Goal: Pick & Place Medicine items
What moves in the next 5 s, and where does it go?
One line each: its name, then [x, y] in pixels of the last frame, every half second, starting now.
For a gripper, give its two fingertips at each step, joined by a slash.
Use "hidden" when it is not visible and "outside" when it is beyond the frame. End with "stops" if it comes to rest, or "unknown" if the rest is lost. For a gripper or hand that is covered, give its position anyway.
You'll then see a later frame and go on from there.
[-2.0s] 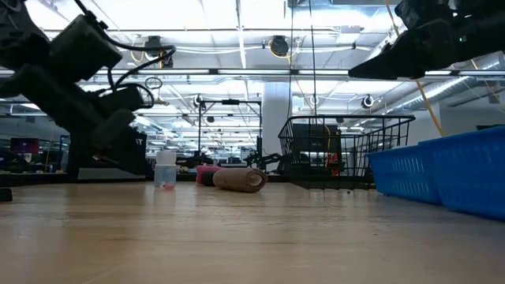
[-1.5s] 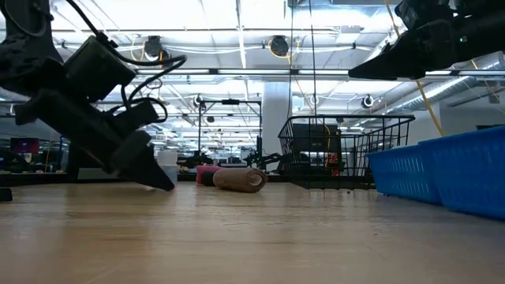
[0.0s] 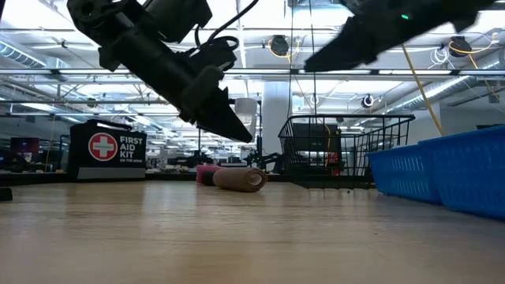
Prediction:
clear pill bottle with white cap: [245, 119] [248, 113] [249, 110] [250, 110] [336, 102] [423, 112] hidden hidden hidden hidden hidden
robot's left gripper: [246, 138]/[250, 137] [250, 132]/[254, 131] [252, 128]/[256, 127] [253, 126]/[258, 123] [243, 91]/[247, 83] [251, 89]/[258, 80] [251, 90]/[259, 80] [251, 90]/[259, 80] [250, 92]/[259, 81] [235, 126]/[244, 116] [241, 167]/[250, 165]
robot's right gripper: [301, 72]/[302, 75] [252, 97]/[253, 99] [244, 101]/[246, 103] [246, 103]/[246, 105] [335, 56]/[327, 63] [428, 109]/[413, 111] [439, 145]/[424, 144] [445, 155]/[423, 155] [421, 56]/[401, 64] [388, 16]/[387, 25] [386, 29]/[385, 37]

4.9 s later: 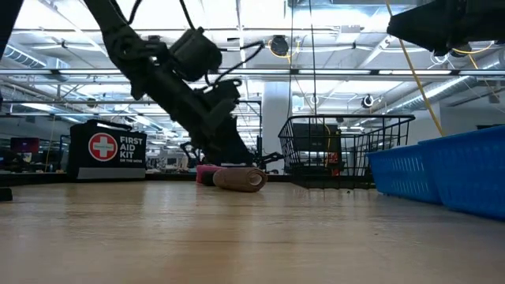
tan bandage roll: [240, 180] [239, 179] [243, 181] [240, 181] [237, 181] [236, 180] [237, 179] [239, 178] [263, 148] [283, 20] hidden
robot's left gripper: [243, 162]/[251, 159] [230, 170]/[239, 148] [233, 157]/[223, 155] [242, 144]/[226, 150] [242, 175]/[227, 191] [253, 166]/[263, 165] [231, 186]/[238, 189] [228, 187]/[236, 190] [253, 154]/[255, 154] [297, 11]/[300, 8] outside
robot's right gripper: [386, 28]/[385, 36] [386, 31]/[386, 38] [388, 25]/[385, 34] [392, 15]/[387, 25] [392, 16]/[387, 26] [391, 19]/[386, 28] [391, 20]/[386, 29] [391, 20]/[386, 30] outside/[382, 5] outside outside

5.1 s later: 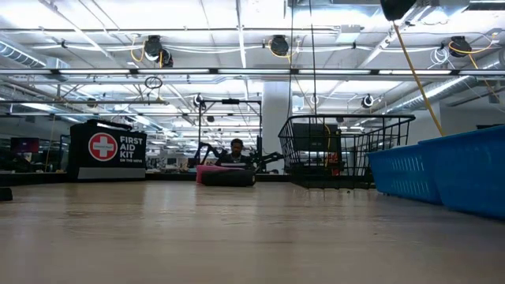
tan bandage roll: hidden hidden hidden [306, 2] [319, 5] [318, 3] hidden hidden hidden hidden hidden
robot's left gripper: outside outside outside outside outside outside outside outside [274, 2]/outside stops

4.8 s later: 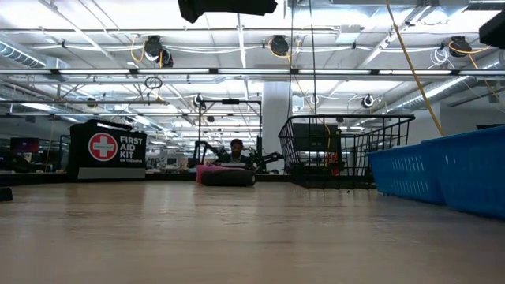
pink bandage roll: [216, 174] [216, 174] [216, 174] [216, 174] [216, 174] [216, 174] [216, 174] hidden hidden [293, 45] [288, 19]
robot's left gripper: [276, 5]/outside [275, 6]/outside [275, 6]/outside [242, 0]/outside [231, 113]/[242, 111] [202, 141]/[213, 143] [205, 164]/[213, 170] [203, 178]/[209, 185] [205, 176]/[207, 177] [250, 86]/[250, 86] [276, 18]/[276, 18]
robot's right gripper: outside outside outside outside outside [405, 21]/[391, 36] [380, 29]/[372, 37] [378, 31]/[369, 40] [377, 30]/[369, 42] [375, 35]/[367, 45] [347, 21]/[342, 40]

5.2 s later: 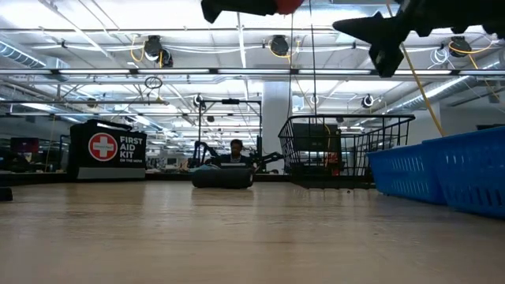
pink bandage roll: [286, 2] [280, 1] [288, 5] [295, 9] [329, 8] [372, 2] hidden hidden hidden hidden hidden
robot's left gripper: [274, 9]/[274, 9] [268, 8]/[268, 8] [270, 27]/[270, 26] [275, 23]/[275, 23] [274, 24]/[275, 22] outside outside stops
robot's right gripper: [337, 6]/[331, 33] outside/[307, 29] outside/[281, 17] [278, 5]/[277, 50] [279, 16]/[278, 26] outside outside outside outside outside outside

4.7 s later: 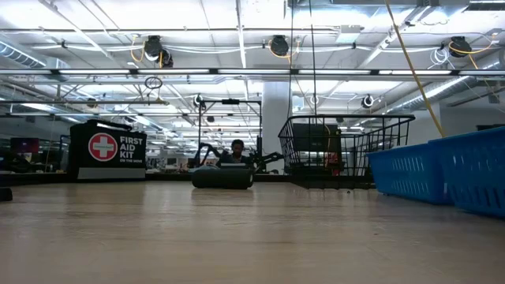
black bandage roll: [223, 177] [223, 177] [223, 177] [223, 177] [235, 164] [255, 140] [276, 117] [292, 88] [305, 54] [298, 48] [290, 42]
robot's left gripper: outside outside [228, 31]/[230, 28] [231, 116]/[244, 112] [207, 179]/[209, 187] [206, 186]/[211, 190] [238, 168]/[243, 165] [318, 59]/[321, 34] [297, 75]/[300, 68] [279, 50]/[281, 60] [279, 54]/[281, 63]
robot's right gripper: outside outside/[489, 44] outside/[428, 17] [439, 4]/[417, 23] [442, 23]/[421, 40] [441, 21]/[420, 37] outside/[416, 1] outside/[399, 13] [366, 33]/[360, 49] [342, 32]/[337, 63] [320, 23]/[316, 60]

